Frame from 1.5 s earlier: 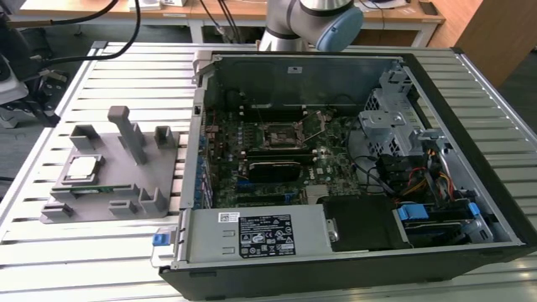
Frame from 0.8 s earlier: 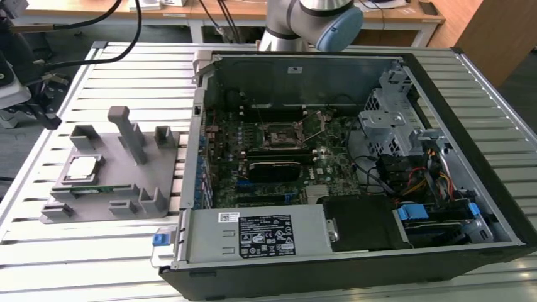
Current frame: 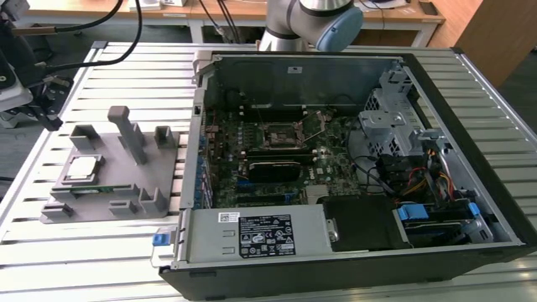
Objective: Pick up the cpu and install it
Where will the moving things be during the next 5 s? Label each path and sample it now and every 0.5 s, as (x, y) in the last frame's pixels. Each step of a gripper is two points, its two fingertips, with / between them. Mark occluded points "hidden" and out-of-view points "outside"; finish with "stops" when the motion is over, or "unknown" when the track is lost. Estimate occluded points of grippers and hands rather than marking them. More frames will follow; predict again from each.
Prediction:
gripper: (59, 131)/(59, 131) (59, 131)/(59, 131) (60, 132)/(59, 132) (58, 136)/(58, 136) (60, 139)/(60, 139) (67, 141)/(56, 141) (75, 143)/(52, 144) (81, 145)/(47, 146) (83, 148)/(46, 149) (84, 150)/(47, 152) (86, 153)/(49, 154)

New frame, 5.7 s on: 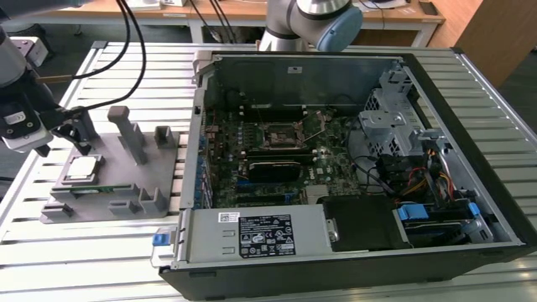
gripper: (88, 155)/(51, 156) (88, 157)/(52, 158) (89, 158)/(53, 160) (90, 160)/(54, 161) (91, 161)/(56, 163) (92, 163)/(57, 164) (94, 164)/(59, 165) (95, 165)/(61, 166) (96, 166)/(62, 167) stops

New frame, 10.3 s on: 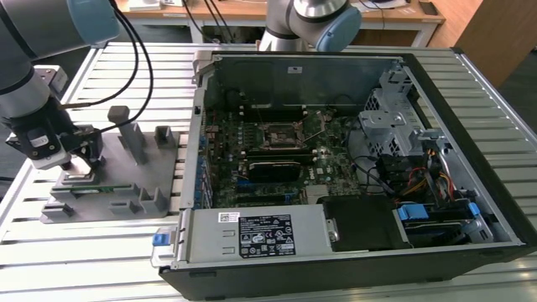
silver square CPU: (79, 164) (76, 161) (73, 158) (71, 156) (69, 154) (68, 153) (67, 151) (65, 150) (63, 148) (62, 146) (60, 144)
gripper: (95, 169)/(71, 170) (92, 165)/(67, 165) (90, 162)/(65, 163) (89, 160)/(64, 160) (88, 158)/(63, 159) (87, 157)/(62, 157) (86, 155)/(61, 156) (84, 153)/(59, 153) (83, 151)/(57, 151) stops

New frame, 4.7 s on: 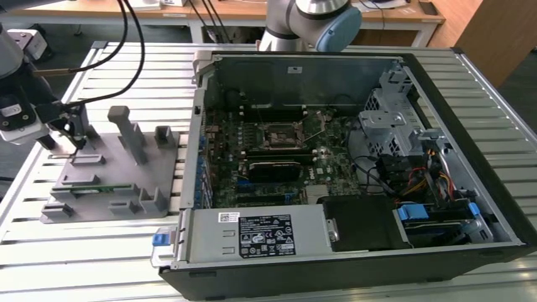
silver square CPU: (61, 145) (60, 144) (60, 143) (59, 142) (58, 141) (58, 141) (57, 140) (56, 138) (54, 136) (52, 134) (51, 132)
gripper: (82, 149)/(56, 149) (81, 147)/(55, 147) (81, 146)/(55, 147) (81, 146)/(54, 146) (80, 145)/(54, 145) (80, 144)/(53, 144) (79, 144)/(53, 144) (79, 143)/(52, 143) (77, 140)/(50, 141) (75, 138)/(48, 138) (74, 135)/(46, 135)

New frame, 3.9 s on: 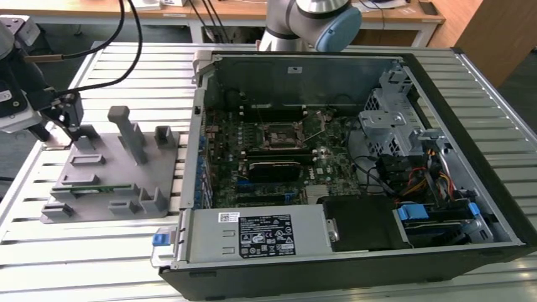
silver square CPU: (55, 137) (53, 134) (51, 132) (49, 130) (48, 128) (45, 125) (43, 122) (40, 119) (38, 115) (35, 112) (32, 108)
gripper: (78, 141)/(51, 141) (76, 138)/(49, 139) (74, 136)/(47, 136) (72, 133)/(44, 133) (70, 130)/(42, 130) (68, 127)/(40, 127) (66, 124)/(37, 124) (64, 121)/(35, 121) (62, 118)/(33, 118) (60, 116)/(30, 116) (58, 112)/(28, 112)

